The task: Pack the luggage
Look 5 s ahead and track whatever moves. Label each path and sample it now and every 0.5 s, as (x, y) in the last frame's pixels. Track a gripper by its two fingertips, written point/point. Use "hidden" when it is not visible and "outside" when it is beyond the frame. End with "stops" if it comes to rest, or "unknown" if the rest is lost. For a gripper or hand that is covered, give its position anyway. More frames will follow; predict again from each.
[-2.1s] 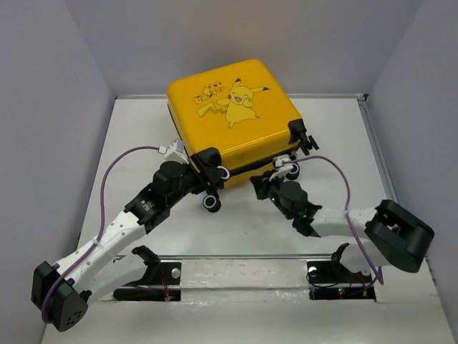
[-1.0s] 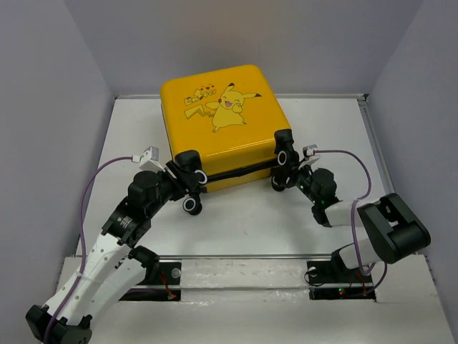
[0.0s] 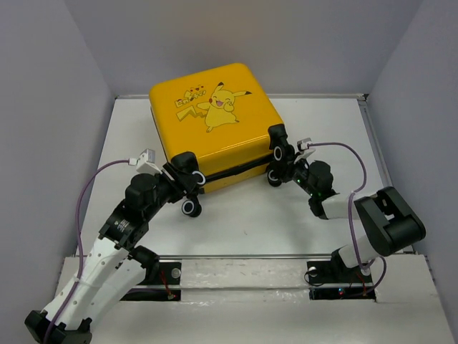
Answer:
yellow Pikachu suitcase: (217, 129) (217, 129) (215, 127) (219, 127) (218, 128) (218, 128) (218, 128) (222, 126) (225, 127) stops
robot's left gripper: (188, 181)/(198, 176) (189, 182)/(198, 177) (189, 177)/(197, 171) (194, 178)/(203, 173) (191, 180)/(201, 175) (191, 181)/(201, 176) (194, 180)/(203, 176) (204, 175)/(213, 169) (210, 177)/(217, 171) (213, 180)/(224, 173) (200, 175)/(214, 172)
robot's right gripper: (271, 161)/(274, 160) (270, 163)/(271, 162) (238, 179)/(239, 178) (236, 189)/(236, 189) (264, 166)/(274, 165) (259, 165)/(264, 163) (258, 166)/(259, 165) (205, 188)/(206, 188) (195, 197)/(197, 196) (201, 217)/(212, 205) (204, 192)/(224, 181)

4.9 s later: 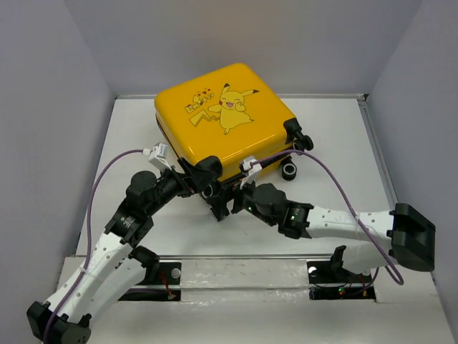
yellow Pikachu suitcase: (228, 128) (228, 128) (228, 128) (219, 125) stops
robot's left gripper: (201, 176)/(215, 172) (195, 174)/(210, 172) (195, 199)/(202, 197) (201, 194)/(205, 193) (190, 191)/(201, 188) (197, 185)/(206, 183) (203, 183)/(210, 181) (205, 176)/(208, 175) (204, 176)/(204, 176) (176, 171)/(176, 171) (183, 182)/(191, 180)
robot's right gripper: (207, 197)/(226, 186) (201, 185)/(219, 176) (206, 183)/(223, 173) (183, 176)/(199, 163) (183, 176)/(199, 162) (192, 177)/(208, 164) (193, 177)/(209, 165) (187, 174)/(204, 164) (186, 177)/(203, 168) (228, 169)/(228, 169) (216, 186)/(224, 182)

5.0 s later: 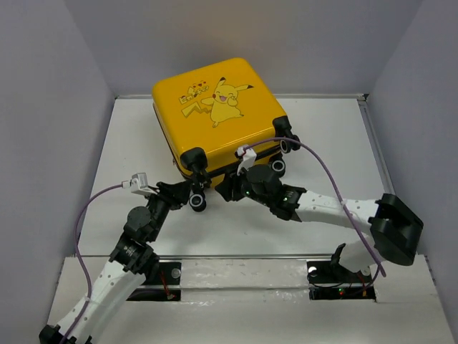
yellow Pikachu suitcase: (220, 125) (220, 125) (220, 124) (229, 120) stops
robot's left gripper: (183, 182)/(191, 180) (189, 184)/(204, 181) (190, 182)/(202, 180) (220, 182)/(231, 181) (232, 179)/(245, 179) (214, 157)/(233, 158) (200, 169)/(217, 170) (202, 192)/(215, 191) (204, 193)/(216, 192) (207, 193)/(217, 192) (210, 194)/(219, 193)
robot's right gripper: (215, 186)/(224, 182) (199, 187)/(208, 182) (198, 180)/(198, 180) (217, 182)/(217, 182) (202, 191)/(202, 191) (206, 204)/(221, 198) (221, 197)/(240, 190) (217, 186)/(240, 176) (228, 190)/(250, 179) (224, 187)/(246, 175) (225, 173)/(238, 167)

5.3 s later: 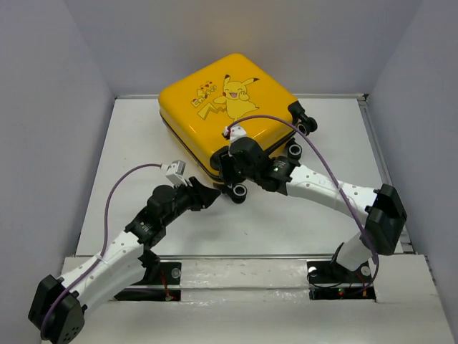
yellow Pikachu suitcase: (232, 119) (228, 123) (224, 121) (216, 120) (212, 121) (207, 122) (209, 121) (212, 120) (209, 122) (205, 123) (204, 124)
robot's left gripper: (212, 191)/(219, 191) (211, 190)/(217, 190) (202, 185)/(211, 183) (206, 179)/(214, 177) (187, 190)/(200, 186) (186, 182)/(198, 178) (193, 175)/(193, 175) (177, 176)/(177, 176) (197, 183)/(204, 183) (191, 181)/(200, 180) (180, 186)/(193, 183)
robot's right gripper: (220, 175)/(232, 169) (198, 175)/(206, 176) (190, 167)/(196, 170) (173, 165)/(179, 168) (171, 166)/(177, 169) (167, 167)/(173, 170) (177, 162)/(181, 168) (206, 172)/(207, 178) (190, 173)/(194, 177) (177, 177)/(182, 179) (178, 181)/(184, 181)

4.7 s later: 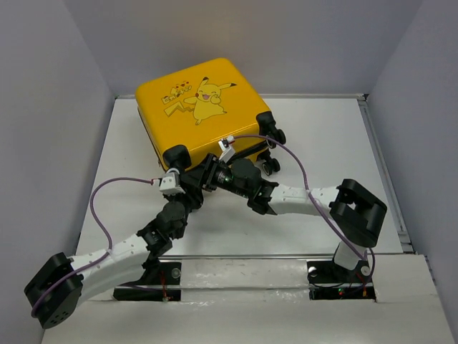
yellow Pikachu suitcase: (205, 123) (203, 124) (203, 124) (204, 124) (204, 124) (204, 124) (210, 123) (222, 121) (225, 120) stops
robot's left gripper: (189, 183)/(198, 181) (177, 185)/(189, 181) (174, 182)/(185, 179) (173, 178)/(188, 175) (163, 179)/(187, 172) (168, 173)/(190, 169) (185, 169)/(201, 165) (223, 171)/(236, 168) (232, 171)/(244, 168) (234, 170)/(244, 168) (236, 170)/(245, 169)
robot's right gripper: (177, 178)/(182, 180) (176, 180)/(177, 180) (179, 179)/(179, 179) (217, 180)/(223, 177) (218, 199)/(229, 194) (217, 200)/(229, 195) (218, 199)/(230, 194) (242, 195)/(247, 192) (231, 193)/(238, 188) (229, 185)/(238, 180) (228, 183)/(237, 178)

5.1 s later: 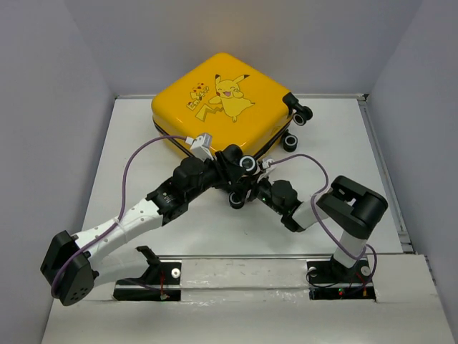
yellow Pikachu suitcase: (227, 119) (227, 119) (226, 119) (225, 120) (218, 125) (216, 127) (217, 126) (221, 124) stops
robot's left gripper: (237, 170)/(245, 169) (243, 166)/(243, 166) (240, 164)/(242, 164) (239, 153)/(242, 153) (232, 152)/(236, 152) (184, 164)/(200, 162) (195, 181)/(209, 179) (211, 177)/(222, 175) (222, 176)/(232, 175) stops
robot's right gripper: (230, 183)/(239, 177) (233, 178)/(241, 174) (233, 179)/(233, 179) (229, 184)/(229, 184) (202, 191)/(202, 191) (199, 187)/(199, 187) (200, 187)/(200, 187) (217, 194)/(223, 190) (220, 191)/(227, 186) (219, 194)/(227, 189) (216, 189)/(223, 184)

